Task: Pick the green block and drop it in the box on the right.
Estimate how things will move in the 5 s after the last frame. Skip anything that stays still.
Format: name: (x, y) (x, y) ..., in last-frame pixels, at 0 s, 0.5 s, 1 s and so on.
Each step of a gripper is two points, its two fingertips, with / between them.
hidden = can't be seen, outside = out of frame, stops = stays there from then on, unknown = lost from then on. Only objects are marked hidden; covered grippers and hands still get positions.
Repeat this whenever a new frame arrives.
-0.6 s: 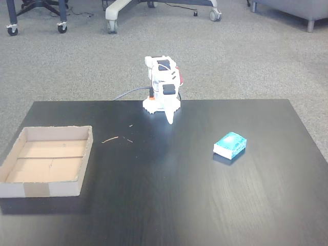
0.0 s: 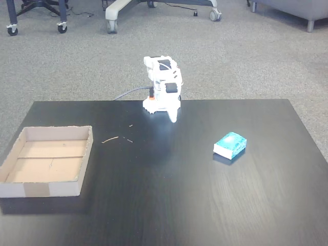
green-blue block: (230, 146) (230, 146) (230, 146) (225, 142) (171, 118) (36, 96) (52, 160) stops
white robot gripper: (173, 121)/(174, 122) (188, 130)/(200, 132) (203, 138)/(227, 142) (212, 141)/(242, 146) (165, 119)/(185, 125) (28, 93)/(41, 100) (49, 140)/(59, 143) (112, 101)/(116, 108) (169, 122)/(169, 122) stops

